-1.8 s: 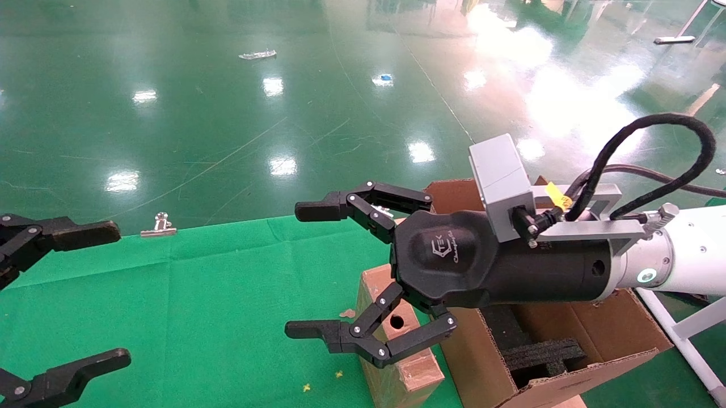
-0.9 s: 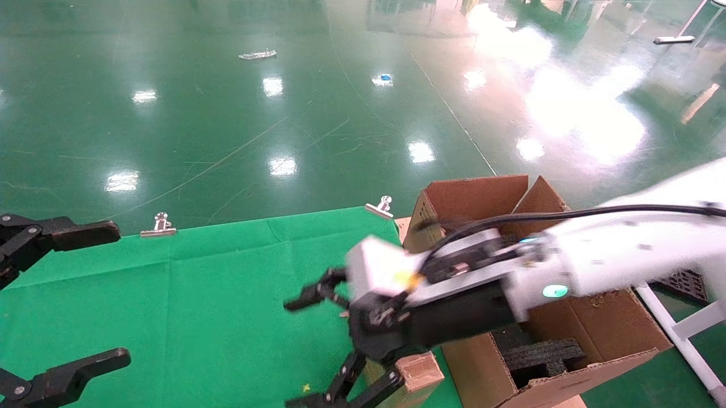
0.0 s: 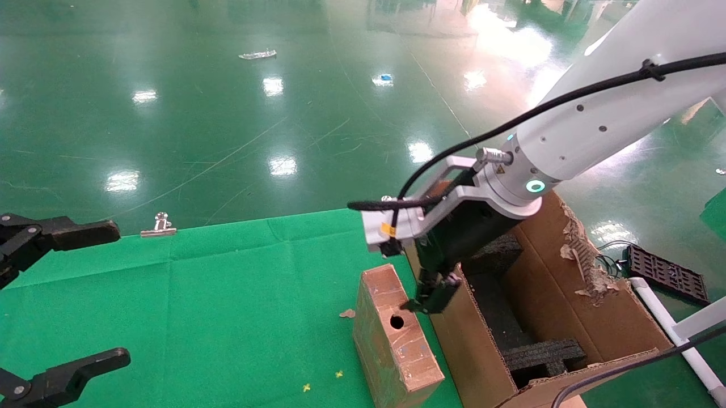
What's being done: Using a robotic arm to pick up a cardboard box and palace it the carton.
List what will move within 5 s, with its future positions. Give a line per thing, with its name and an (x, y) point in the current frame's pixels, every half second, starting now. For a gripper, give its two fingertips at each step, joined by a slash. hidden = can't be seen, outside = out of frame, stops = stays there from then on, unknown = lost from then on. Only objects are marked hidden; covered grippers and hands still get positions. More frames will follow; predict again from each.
small brown cardboard box: (396, 342) (396, 342) (396, 342) (396, 342) (403, 340) (406, 341) (396, 279) (480, 97) (567, 201) (567, 254) (567, 272)
robot's left gripper: (64, 347)/(62, 235) (64, 347)/(62, 235) (64, 347)/(62, 235) (64, 347)/(62, 235) (65, 345)/(63, 236) (77, 330)/(74, 244) (90, 301)/(87, 263) (92, 286)/(91, 276) (92, 284)/(92, 278) (92, 284)/(92, 278) (91, 296)/(89, 267)
robot's right gripper: (405, 304)/(391, 250) (422, 317)/(411, 263) (405, 334)/(428, 292) (394, 341)/(424, 306) (404, 343)/(431, 308) (413, 341)/(433, 316) (402, 252)/(410, 243) (498, 124)/(505, 119) (574, 189)/(583, 186) (582, 238)/(590, 236) (579, 262)/(587, 261)

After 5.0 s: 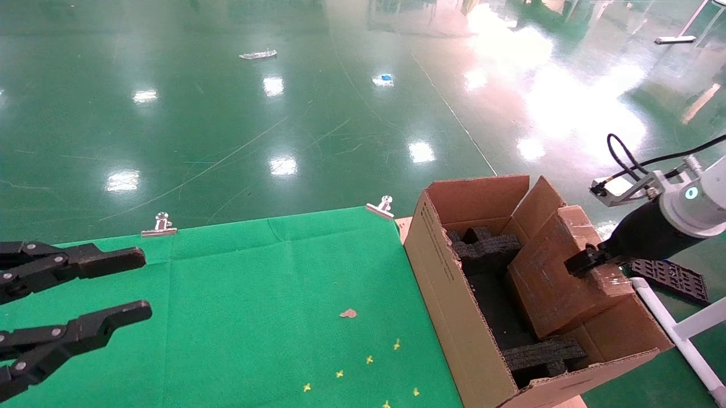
small brown cardboard box: (567, 272) (551, 288) (547, 288) (541, 291) (530, 302) (520, 305) stops
robot's left gripper: (91, 296)/(89, 267) (81, 322)/(78, 248) (68, 343)/(65, 237) stops
robot's right gripper: (579, 262)/(587, 261) (555, 280)/(562, 279) (549, 285)/(555, 284) (550, 279)/(559, 277) (540, 250)/(562, 244) (528, 134)/(560, 119) (486, 116)/(517, 93) (406, 158)/(428, 126) (345, 204)/(362, 157) (307, 262)/(316, 190) (295, 319)/(300, 220)

